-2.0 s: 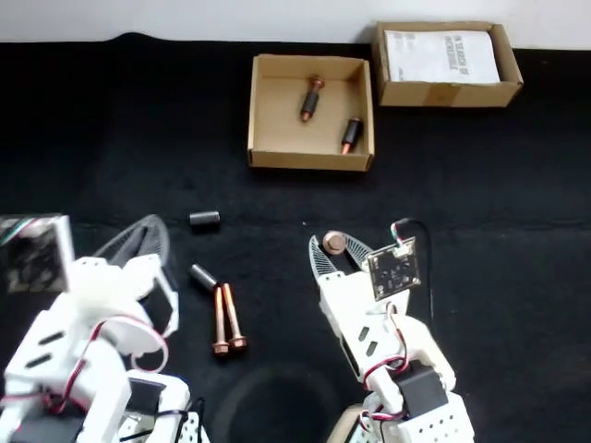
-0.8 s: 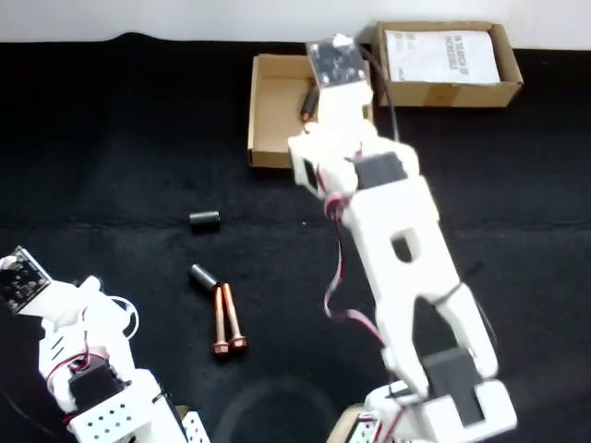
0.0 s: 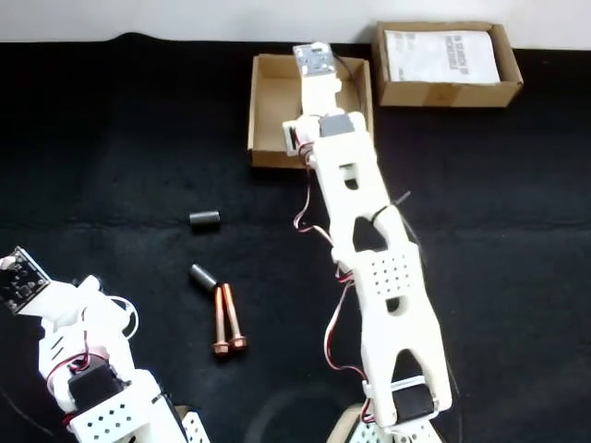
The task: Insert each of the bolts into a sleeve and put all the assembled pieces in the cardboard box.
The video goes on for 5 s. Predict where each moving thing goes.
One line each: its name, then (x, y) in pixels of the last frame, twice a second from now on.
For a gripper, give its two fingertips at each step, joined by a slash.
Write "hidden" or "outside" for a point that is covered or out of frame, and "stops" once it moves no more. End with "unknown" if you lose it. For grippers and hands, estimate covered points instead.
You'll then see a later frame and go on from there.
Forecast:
copper bolt: (233, 317) (233, 317) (233, 317) (233, 317) (233, 317) (233, 317) (233, 317) (233, 317) (233, 317) (250, 308) (272, 297)
left gripper: (57, 300)/(63, 296) (57, 300)/(63, 296) (57, 300)/(63, 296) (123, 311)/(130, 311) (179, 321)/(185, 323) (195, 319)/(202, 323) (200, 317)/(206, 321) (204, 316)/(210, 319) (208, 314)/(214, 317) (230, 308)/(236, 311) (256, 301)/(262, 304)
right gripper: (295, 132)/(314, 129) (293, 130)/(322, 124) (285, 117)/(319, 111) (325, 118)/(358, 112) (372, 185)/(405, 182) (407, 269)/(439, 270) (414, 291)/(446, 292) (415, 297)/(446, 297) (415, 302)/(447, 303) (420, 304)/(451, 305) (425, 305)/(456, 306)

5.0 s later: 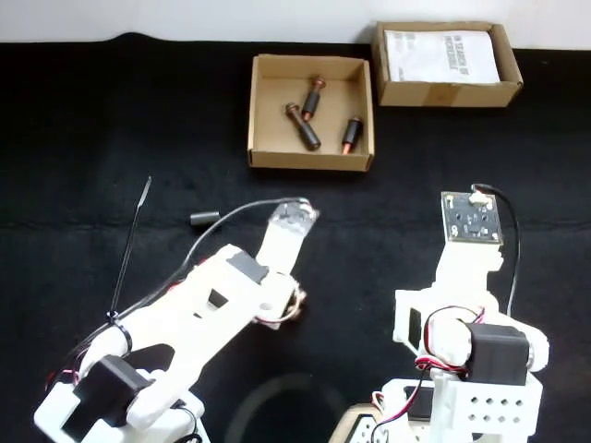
copper bolt: hidden (289, 259) (291, 262) hidden hidden hidden (266, 200) (266, 200) (266, 200) hidden (266, 200)
copper bolt: (272, 297) (289, 271) (290, 271) hidden hidden hidden (277, 205) stops
left gripper: (256, 301)/(262, 304) (251, 285)/(258, 287) (267, 289)/(273, 293) (281, 268)/(287, 272) (286, 242)/(292, 246) (255, 198)/(262, 200) (200, 150)/(207, 149) (117, 158)/(124, 156) (78, 218)/(85, 215) (50, 266)/(57, 262) (48, 305)/(54, 301)
right gripper: (425, 305)/(456, 306) (425, 305)/(456, 306) (426, 305)/(457, 306) (425, 303)/(457, 305) (421, 300)/(452, 302) (403, 296)/(434, 296) (372, 289)/(402, 285) (309, 254)/(340, 248) (257, 227)/(287, 220) (213, 256)/(237, 240) (194, 275)/(215, 257)

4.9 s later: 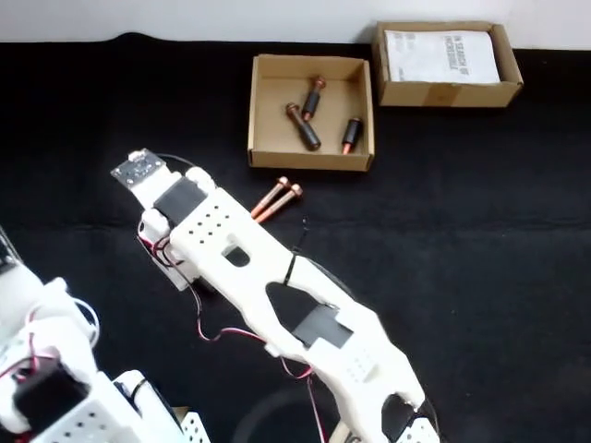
left gripper: (41, 300)/(47, 296) (61, 313)/(68, 310) (65, 316)/(72, 312) (67, 316)/(74, 312) (68, 317)/(76, 313) (74, 317)/(82, 313) (103, 317)/(111, 315) (116, 314)/(124, 313) (115, 297)/(122, 296) (152, 261)/(159, 261) (219, 231)/(227, 232)
right gripper: (195, 275)/(215, 257) (198, 283)/(220, 263) (198, 284)/(216, 268) (197, 283)/(211, 271) (197, 277)/(211, 265) (201, 251)/(216, 240) (232, 176)/(251, 169) (260, 199)/(281, 192) (307, 261)/(328, 255) (375, 281)/(395, 280) (423, 291)/(444, 296)

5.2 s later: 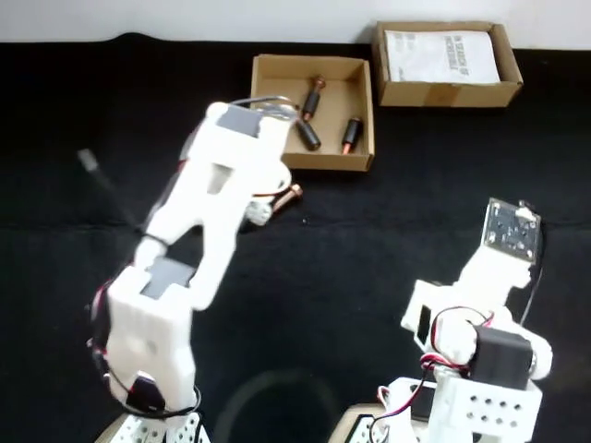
copper bolt: (277, 205) hidden hidden hidden hidden hidden hidden hidden (215, 109) (172, 57) (145, 103)
black sleeve: hidden hidden (452, 294) (452, 294) (453, 292) (456, 287) (457, 271) (453, 238) (394, 194) (348, 177) (326, 181)
left gripper: (247, 222)/(254, 224) (263, 211)/(271, 214) (272, 203)/(289, 211) (267, 199)/(294, 213) (262, 193)/(286, 208) (265, 196)/(280, 206) (264, 187)/(273, 193) (257, 158)/(266, 162) (217, 109)/(228, 109) (166, 51)/(182, 51) (137, 98)/(158, 97)
right gripper: (434, 300)/(455, 306) (438, 298)/(459, 305) (440, 297)/(462, 305) (440, 297)/(462, 304) (441, 293)/(463, 300) (442, 285)/(466, 293) (439, 269)/(467, 276) (432, 239)/(464, 246) (376, 194)/(405, 198) (331, 177)/(359, 179) (310, 180)/(338, 180)

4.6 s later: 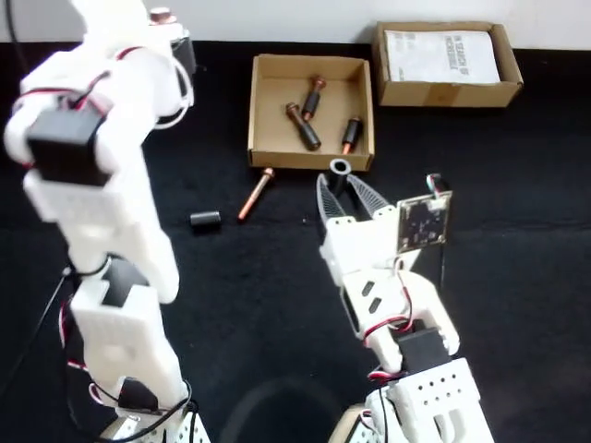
copper bolt: (162, 44) (140, 118) (164, 124) (219, 131) (255, 137) (265, 140) (274, 144) (279, 148) (282, 179) (283, 189) (284, 173)
black sleeve: (339, 175) (323, 182) (294, 194) (282, 199) hidden hidden hidden hidden hidden (283, 193) (284, 176)
left gripper: (155, 39)/(173, 39) (132, 113)/(154, 112) (156, 117)/(175, 116) (211, 122)/(228, 123) (246, 126)/(263, 128) (255, 130)/(272, 132) (265, 133)/(282, 135) (270, 136)/(286, 139) (273, 169)/(290, 174) (247, 187)/(286, 197) (206, 201)/(229, 206)
right gripper: (322, 175)/(350, 176) (307, 181)/(335, 181) (279, 197)/(304, 193) (267, 203)/(292, 198) (267, 203)/(292, 198) (267, 203)/(291, 198) (267, 203)/(291, 198) (267, 204)/(290, 200) (268, 203)/(293, 198) (270, 197)/(294, 194) (271, 181)/(295, 180)

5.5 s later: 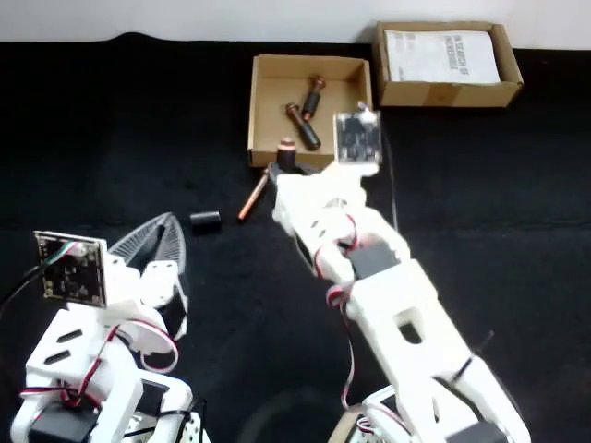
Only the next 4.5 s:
copper bolt: (302, 126) hidden hidden hidden hidden hidden hidden hidden hidden (321, 120)
black sleeve: (309, 138) hidden hidden hidden hidden hidden hidden hidden hidden (329, 131)
copper bolt: (286, 157) (286, 123) (286, 103) hidden hidden hidden hidden hidden hidden (281, 133)
black sleeve: (286, 159) hidden hidden hidden hidden hidden hidden hidden hidden (280, 129)
copper bolt with black sleeve: (312, 99) hidden hidden hidden hidden (327, 96) stops
left gripper: (165, 214)/(173, 215) (139, 248)/(147, 247) (124, 268)/(132, 266) (126, 270)/(134, 268) (127, 271)/(135, 269) (127, 271)/(135, 269) (128, 275)/(136, 272) (126, 270)/(133, 268) (123, 263)/(130, 260) (120, 258)/(127, 255)
right gripper: (272, 165)/(297, 165) (273, 130)/(297, 130) (273, 111)/(296, 111) (272, 117)/(293, 115) (271, 127)/(292, 124) (272, 126)/(301, 122) (269, 146)/(301, 141) (256, 176)/(283, 165) (240, 206)/(262, 189) (227, 231)/(246, 209)

